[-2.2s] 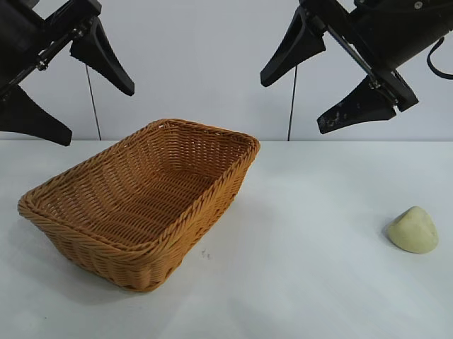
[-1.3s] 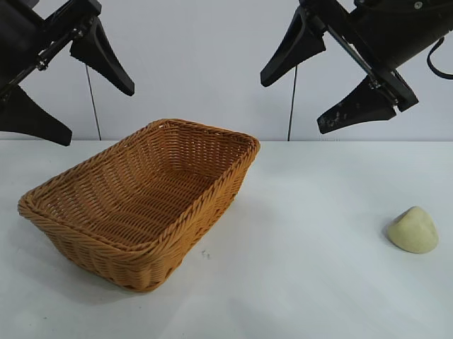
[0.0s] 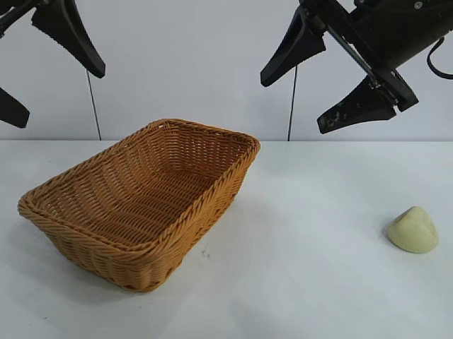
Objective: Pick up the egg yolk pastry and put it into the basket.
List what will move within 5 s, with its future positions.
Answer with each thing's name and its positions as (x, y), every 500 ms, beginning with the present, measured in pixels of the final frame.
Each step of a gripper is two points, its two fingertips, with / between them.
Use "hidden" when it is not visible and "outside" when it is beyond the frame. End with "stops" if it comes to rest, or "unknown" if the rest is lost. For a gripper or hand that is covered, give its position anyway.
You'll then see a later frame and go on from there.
brown wicker basket: (139, 203) (139, 203) (139, 203) (139, 203) (139, 203) (153, 200) (179, 195) (191, 196) (201, 206) (203, 213) (202, 215)
robot's left gripper: (34, 115)/(89, 82) outside/(59, 115) (13, 198)/(74, 156) (33, 242)/(86, 199) (47, 284)/(95, 244) (60, 278)/(86, 257) (75, 243)/(101, 225) (78, 204)/(104, 193) (103, 210)/(126, 201) (105, 220)/(127, 211) (92, 222)/(137, 204)

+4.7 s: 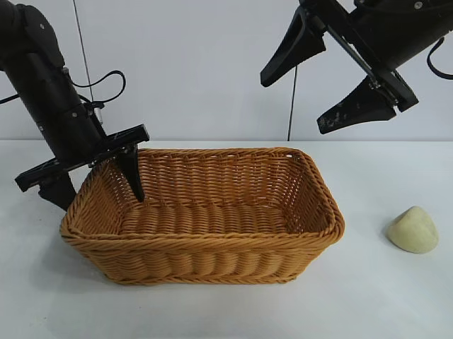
robot's left gripper: (96, 223)/(136, 207) (85, 183)/(131, 168) (29, 127)/(79, 127) outside/(15, 128) outside outside outside stops
robot's right gripper: (277, 98)/(313, 128) (277, 98)/(313, 128) (277, 98)/(313, 128) (277, 98)/(313, 128) (277, 99)/(313, 129) (277, 98)/(313, 128) (277, 98)/(313, 128) (277, 99)/(313, 129) (305, 107)/(345, 126) (406, 128)/outside (389, 206)/(434, 213)

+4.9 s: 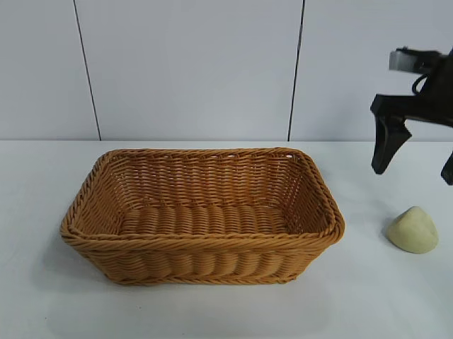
pale yellow egg yolk pastry: (413, 231) (409, 231) (405, 213) (399, 157) (352, 118) (263, 122) (217, 147) (212, 198) (212, 222) stops
robot's right gripper: (393, 182)/(439, 190) (387, 234)/(427, 241) (407, 231)/(411, 232) (402, 155)/(405, 156) (367, 115)/(370, 116) (254, 124)/(256, 124) (213, 129)/(216, 129) (213, 213)/(217, 213) (198, 182)/(238, 178) (260, 115)/(299, 105) (370, 104)/(413, 101)

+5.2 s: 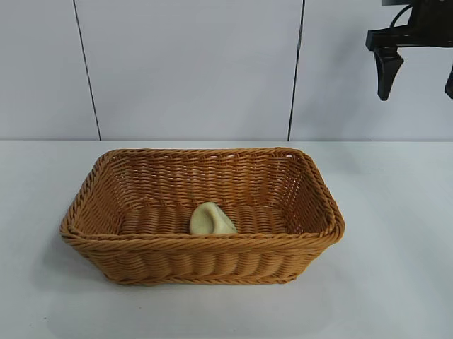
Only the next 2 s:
robot's right gripper: (398, 103)/(441, 102) (391, 103)/(434, 106) outside outside outside

